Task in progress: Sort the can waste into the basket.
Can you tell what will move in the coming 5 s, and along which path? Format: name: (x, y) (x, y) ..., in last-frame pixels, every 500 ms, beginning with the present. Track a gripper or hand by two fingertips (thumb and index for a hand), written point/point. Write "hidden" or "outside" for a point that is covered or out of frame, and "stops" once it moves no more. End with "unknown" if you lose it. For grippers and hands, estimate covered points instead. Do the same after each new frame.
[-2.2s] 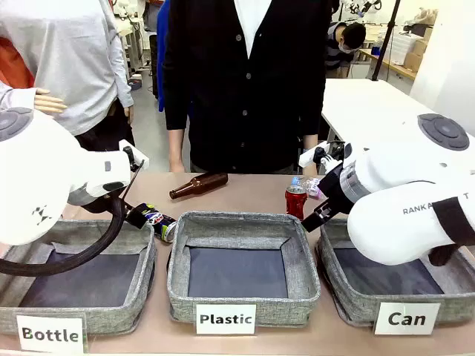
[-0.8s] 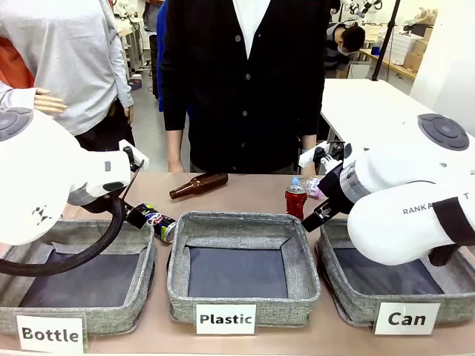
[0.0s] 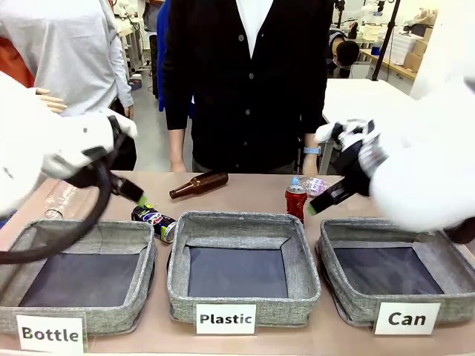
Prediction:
brown glass bottle: (200, 185) (200, 185) (200, 185) (200, 185) (204, 182) (215, 171) (198, 166) (132, 207) (89, 255) (85, 275) (92, 281)
hand on the left: (186, 176)/(180, 185) (187, 175)/(182, 185) (197, 166)/(192, 177) (205, 166)/(205, 179) (210, 170)/(213, 188) (222, 160)/(218, 181) (209, 156)/(205, 169) (152, 193)/(120, 202) (106, 229)/(81, 250) (129, 222)/(98, 242) (153, 196)/(124, 211)
robot's left gripper: (140, 199)/(112, 188) (18, 165)/(6, 179) outside outside outside (51, 144)/(31, 160) (84, 151)/(61, 162) (73, 148)/(61, 164) outside outside outside
robot's right gripper: (341, 196)/(313, 208) (453, 186)/(434, 171) outside outside outside stops

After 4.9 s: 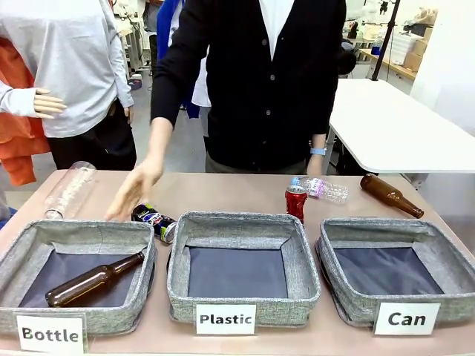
large clear plastic bottle: (70, 190) (70, 190) (70, 190) (70, 190) (71, 190) (71, 189) (89, 183) (164, 158) (204, 175) (222, 224) (228, 249)
hand on the left: (142, 202)/(108, 218) (199, 175)/(188, 184) (208, 170)/(201, 177) (206, 170)/(197, 176) (183, 175)/(168, 179) (131, 187)/(102, 187) (103, 186)/(66, 189) (161, 146)/(145, 169) (197, 161)/(183, 186) (221, 209)/(189, 231) (225, 210)/(195, 228)
hand on the right: (307, 175)/(312, 185) (297, 176)/(301, 186) (288, 176)/(293, 186) (281, 175)/(286, 186) (278, 175)/(283, 186) (282, 175)/(287, 186) (286, 175)/(291, 186) stops
robot's left gripper: outside (26, 140)/(10, 156) (139, 183)/(115, 181) (160, 200)/(135, 191) (158, 194)/(135, 184) (149, 183)/(145, 158) outside/(12, 161) outside outside (72, 171)/(94, 151) (14, 173)/(39, 152)

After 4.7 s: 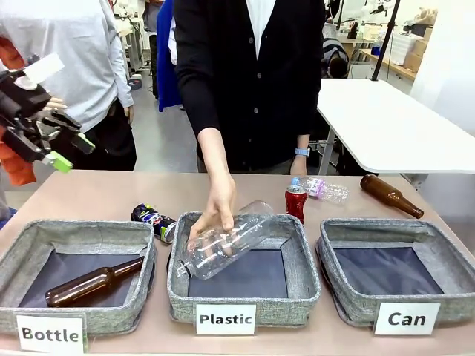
large clear plastic bottle: (226, 241) (230, 254) (233, 268) (235, 272) (234, 268) stops
black Pepsi can: (155, 222) (155, 222) (155, 222) (155, 222) (155, 222) (155, 222) (155, 222) (155, 222) (156, 221) (154, 211) (130, 192)
hand on the left: (228, 228)/(190, 248) (223, 198)/(198, 215) (219, 167)/(207, 182) (200, 166)/(194, 177) (182, 174)/(177, 183) (177, 174)/(172, 183) (176, 174)/(171, 183) (178, 174)/(174, 183) (185, 175)/(180, 184) (191, 174)/(185, 182) (196, 172)/(189, 181)
hand on the right: (291, 174)/(296, 185) (286, 175)/(291, 185) (280, 175)/(286, 185) (274, 175)/(280, 185) (271, 174)/(277, 185) (272, 174)/(278, 184) (273, 174)/(279, 184) (278, 173)/(284, 182) (302, 166)/(304, 172) (350, 173)/(362, 178) (380, 186)/(407, 191)
robot's left gripper: (66, 169)/(89, 150) outside/(11, 162) (23, 185)/(44, 161) (118, 179)/(138, 158) (152, 195)/(167, 175) (149, 214)/(164, 192) (153, 228)/(169, 207) (153, 232)/(169, 214) (160, 228)/(163, 225) (156, 227)/(163, 220) (143, 196)/(147, 188)

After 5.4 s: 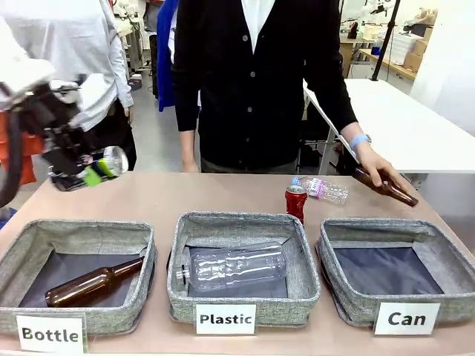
black Pepsi can: (88, 169) (82, 176) (147, 165) (252, 178) (368, 195) (438, 207) (433, 223) (412, 285) stops
brown glass bottle: (384, 185) (311, 141) (264, 133) (213, 148) (161, 168) (130, 180) hidden hidden hidden (61, 266) (61, 266)
hand on the left: (198, 171)/(191, 181) (207, 171)/(200, 179) (237, 128)/(237, 154) outside outside outside outside outside outside (190, 172)/(183, 180) (178, 173)/(172, 182)
hand on the right: (379, 185)/(407, 192) (315, 133)/(294, 141) (265, 127)/(252, 138) (269, 141)/(264, 153) (287, 161)/(288, 172) (296, 172)/(301, 182) (291, 170)/(296, 180) (287, 170)/(293, 181) (277, 173)/(283, 183) (270, 174)/(276, 184) (270, 174)/(276, 184)
robot's left gripper: (101, 183)/(106, 175) (93, 190)/(98, 181) (131, 186)/(137, 177) (391, 167)/(388, 155) (452, 186)/(444, 175) (453, 225)/(444, 214) (458, 229)/(436, 203) (455, 220)/(433, 194) (404, 185)/(379, 166) (266, 137)/(239, 135) (87, 172)/(73, 190)
robot's right gripper: outside outside outside outside outside outside outside outside outside outside (426, 223)/(428, 174)

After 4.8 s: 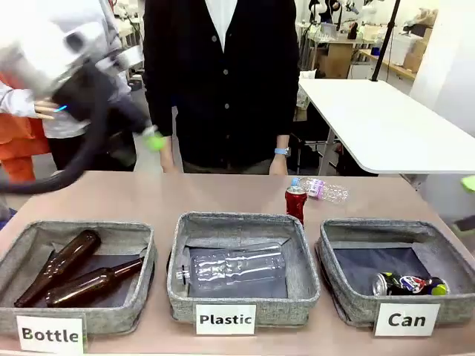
small plastic bottle with blue cap: (321, 188) (321, 188) (321, 188) (321, 188) (321, 188) (321, 188) (321, 188) (321, 190) (316, 181) (290, 154) (272, 210)
hand on the left: (178, 174)/(172, 182) (178, 173)/(172, 182) (178, 173)/(172, 182) (185, 173)/(179, 182) (192, 172)/(186, 182) stops
hand on the right: (269, 174)/(275, 184) (271, 174)/(277, 184) (273, 173)/(278, 183) (277, 173)/(282, 184) (278, 170)/(282, 180) (272, 150)/(271, 160) (297, 166)/(316, 174) (307, 197)/(335, 202) (305, 184)/(329, 195) (277, 149)/(303, 162) (267, 198)/(276, 211)
robot's left gripper: (160, 148)/(138, 158) (13, 180)/(16, 207) (24, 184)/(25, 209) (21, 184)/(22, 210) stops
robot's right gripper: (459, 227)/(465, 186) (405, 218)/(402, 167) (403, 218)/(401, 166) (403, 218)/(401, 166) (407, 222)/(390, 192) (396, 189)/(368, 194) (395, 192)/(366, 198) (377, 184)/(361, 193) (468, 188)/(465, 195) (466, 195)/(464, 202) (382, 188)/(370, 203)

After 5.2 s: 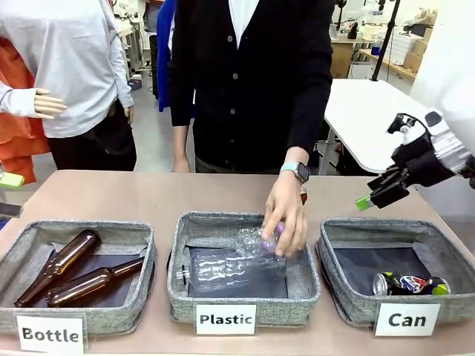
small plastic bottle with blue cap: (266, 240) (259, 291) stops
hand on the left: (189, 171)/(183, 181) (191, 171)/(185, 181) (192, 172)/(186, 181) (185, 173)/(179, 182) (180, 173)/(174, 182) (178, 173)/(172, 182) (180, 173)/(174, 182) (186, 173)/(180, 183) (196, 174)/(190, 183) (204, 174)/(198, 183) (207, 174)/(201, 183)
hand on the right: (265, 226)/(265, 238) (251, 219)/(258, 230) (242, 159)/(245, 165) (269, 167)/(273, 176) (280, 175)/(285, 184) (275, 175)/(281, 184) (274, 175)/(279, 185) (279, 176)/(285, 186) (290, 177)/(295, 187) (300, 178)/(304, 188) (304, 179)/(309, 188)
robot's right gripper: (370, 188)/(359, 204) (437, 172)/(423, 184) (441, 179)/(428, 190) (373, 188)/(364, 203) (332, 176)/(327, 191) (326, 183)/(325, 200) (314, 185)/(319, 203) (305, 194)/(311, 211) (298, 198)/(303, 213) (293, 200)/(300, 214) (291, 202)/(299, 216)

